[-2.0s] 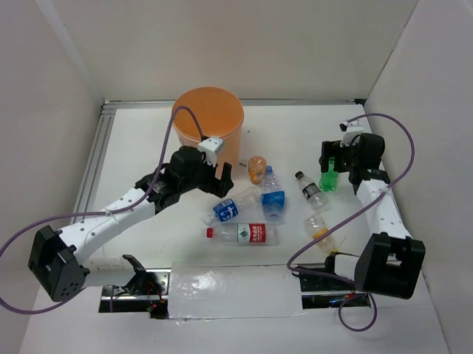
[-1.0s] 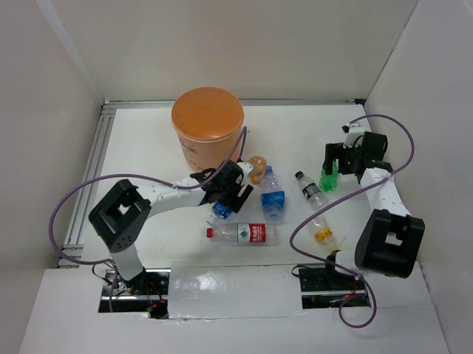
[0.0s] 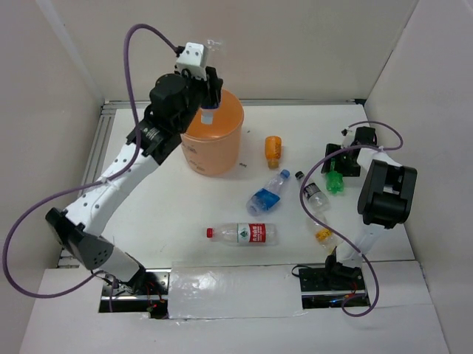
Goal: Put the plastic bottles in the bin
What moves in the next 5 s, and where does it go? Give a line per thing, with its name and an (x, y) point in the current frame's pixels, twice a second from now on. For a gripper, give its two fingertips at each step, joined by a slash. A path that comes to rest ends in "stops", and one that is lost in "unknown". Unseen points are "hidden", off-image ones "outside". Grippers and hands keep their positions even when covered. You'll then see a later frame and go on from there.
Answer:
clear bottle with blue label and white cap: (211, 83) (207, 129) hidden hidden hidden hidden hidden hidden hidden hidden (194, 112)
green bottle: (334, 178) (334, 172) (323, 120) (224, 96) (202, 139) (202, 139) hidden hidden hidden hidden hidden
clear bottle with red label: (243, 233) (243, 233) (243, 233) (244, 234) (250, 230) (248, 182) (212, 98) (199, 89) (204, 80) (227, 107) (218, 105)
orange bottle: (273, 151) (294, 152) (306, 154) (303, 153) (303, 153) (303, 153) (303, 153) (302, 153) (303, 153) (299, 149) (277, 77)
orange bin: (208, 131) (208, 131) (208, 131) (208, 131) (208, 131) (208, 131) (209, 128) (211, 118) stops
robot's left gripper: (208, 77)/(223, 80) (196, 103)/(221, 108) (228, 173)/(246, 194) (235, 225)/(245, 249) (243, 232)/(249, 245) (247, 162)/(257, 172) (206, 105)/(219, 107) (196, 96)/(208, 95) (198, 74)/(213, 71) (207, 91)/(232, 94) (248, 171)/(263, 192)
robot's right gripper: (322, 171)/(342, 175) (325, 173)/(335, 174) (317, 115)/(327, 111) (212, 99)/(216, 87) (230, 93)/(245, 82) (299, 133)/(318, 135) (296, 154)/(315, 158) (295, 158)/(313, 163) (295, 160)/(311, 164) (294, 157)/(305, 160) (276, 92)/(285, 84)

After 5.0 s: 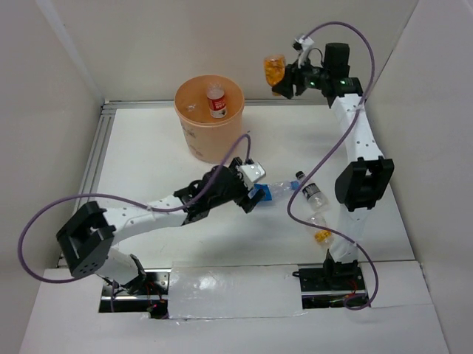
orange bottle: (276, 74) (212, 80) (210, 111) (209, 111) (209, 111) (211, 113) hidden (211, 114) (211, 114) hidden hidden
clear bottle with blue label and blue cap: (268, 192) (269, 192) (269, 192) (269, 182) (263, 135) (201, 75) (193, 99) (196, 100) (197, 100) (204, 102) (208, 105)
clear bottle with black cap: (312, 190) (312, 190) (312, 190) (312, 190) (310, 191) (310, 191) (309, 190) (300, 167) (253, 69) hidden hidden
robot's left gripper: (248, 175)/(263, 196) (255, 179)/(269, 199) (260, 179)/(271, 199) (268, 189)/(269, 191) (265, 131)/(265, 131) (202, 87)/(220, 90) (214, 91)/(243, 100) (230, 202)/(239, 206) (244, 214)/(259, 214) (239, 206)/(256, 208) (218, 198)/(236, 201)
robot's right gripper: (270, 89)/(278, 81) (209, 99)/(218, 82) (290, 95)/(306, 88) (305, 164)/(320, 161) (308, 178)/(325, 174) (307, 182)/(325, 177) (303, 195)/(321, 190) (300, 175)/(309, 171) (229, 82)/(236, 69) (229, 100)/(242, 85) (298, 195)/(309, 180)

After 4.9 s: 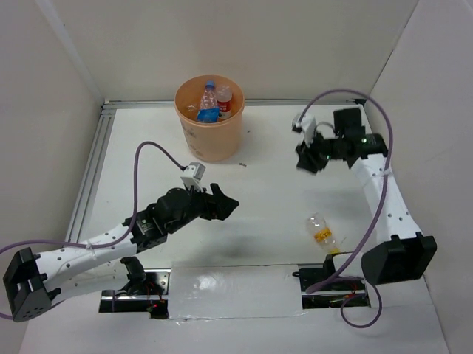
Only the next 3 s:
clear bottle with yellow label: (322, 233) (322, 235) (320, 234) (270, 120) (233, 86) (229, 98) (228, 103)
robot's left gripper: (220, 198)/(238, 202) (214, 206)/(232, 209) (207, 210)/(224, 213) (203, 209)/(220, 213) (201, 209)/(219, 212) (202, 200)/(223, 204) unknown
robot's right gripper: (297, 167)/(303, 157) (307, 228)/(323, 215) (309, 236)/(321, 228) (273, 91)/(287, 76) (224, 82)/(236, 68) (233, 95)/(252, 80) unknown

